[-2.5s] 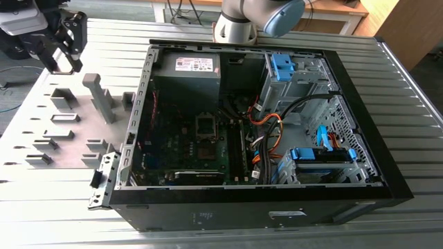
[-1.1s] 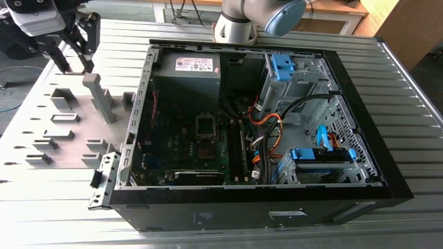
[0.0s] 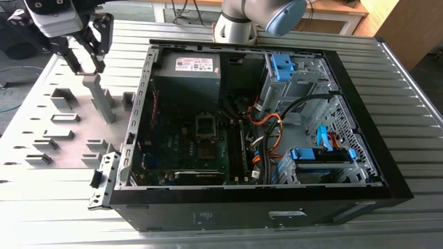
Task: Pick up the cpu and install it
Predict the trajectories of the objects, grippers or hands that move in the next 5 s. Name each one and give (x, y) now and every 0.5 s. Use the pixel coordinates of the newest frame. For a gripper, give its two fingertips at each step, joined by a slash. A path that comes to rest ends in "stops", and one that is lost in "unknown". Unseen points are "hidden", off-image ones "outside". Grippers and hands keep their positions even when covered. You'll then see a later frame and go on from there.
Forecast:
square silver CPU chip: (88, 68) (94, 68) (100, 68) (107, 68) (114, 68) (120, 69) (127, 69) (135, 70) (143, 70) (150, 70) (157, 71)
gripper: (104, 74)/(82, 74) (109, 74)/(88, 74) (115, 74)/(94, 74) (122, 74)/(101, 75) (129, 75)/(108, 75) (136, 75)/(115, 75) (143, 75)/(122, 75) (150, 75)/(129, 75) (158, 75)/(137, 75) (165, 75)/(144, 75) (172, 75)/(151, 75)

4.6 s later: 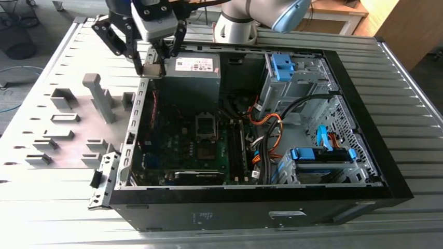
square silver CPU chip: (152, 71) (159, 71) (166, 71) (175, 72) (184, 72) (191, 72) (198, 73) (205, 73) (211, 73) (215, 74) (216, 74)
gripper: (166, 75)/(145, 75) (173, 75)/(153, 75) (181, 75)/(160, 75) (188, 75)/(168, 75) (196, 75)/(175, 76) (203, 76)/(183, 76) (210, 76)/(190, 76) (217, 76)/(197, 76) (224, 76)/(204, 76) (227, 76)/(207, 76) (227, 76)/(207, 76)

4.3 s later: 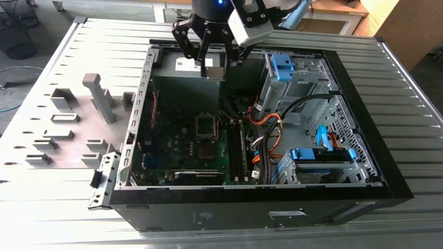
square silver CPU chip: (215, 73) (216, 74) (216, 74) (217, 75) (216, 80) (215, 83) (214, 87) (214, 91) (213, 94) (212, 98) (212, 102)
gripper: (226, 76)/(206, 76) (227, 76)/(207, 76) (227, 76)/(208, 76) (227, 78)/(207, 78) (227, 82)/(207, 82) (226, 86)/(206, 86) (225, 90)/(206, 90) (225, 93)/(205, 93) (224, 97)/(205, 97) (224, 101)/(205, 101) (223, 104)/(204, 105)

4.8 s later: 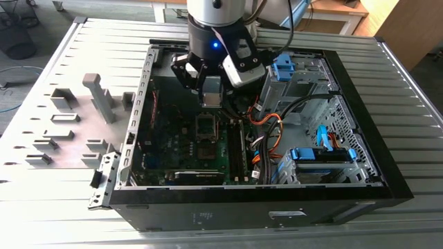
square silver CPU chip: (212, 100) (211, 104) (211, 108) (210, 112) (210, 116) (210, 116) (210, 117) (209, 120) (209, 122) stops
gripper: (223, 103)/(204, 103) (223, 107)/(204, 107) (223, 111)/(204, 111) (222, 115)/(203, 116) (222, 118)/(203, 119) (222, 119)/(203, 119) (222, 120)/(203, 120) (222, 122)/(203, 123) (221, 125)/(203, 125) stops

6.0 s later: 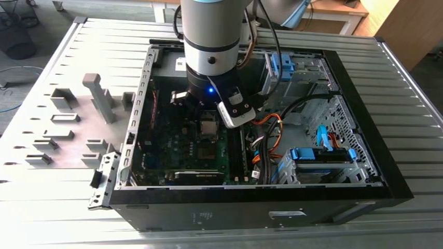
square silver CPU chip: (208, 127) (208, 129) (208, 130) (208, 133) (207, 134) (207, 137) (207, 140) (207, 142) (207, 143) stops
gripper: (221, 130)/(203, 130) (221, 130)/(203, 131) (220, 132)/(203, 133) (220, 135)/(203, 135) (220, 137)/(202, 138) (219, 140)/(202, 141) (219, 143)/(202, 143) (219, 144)/(202, 144) (219, 146)/(202, 146) stops

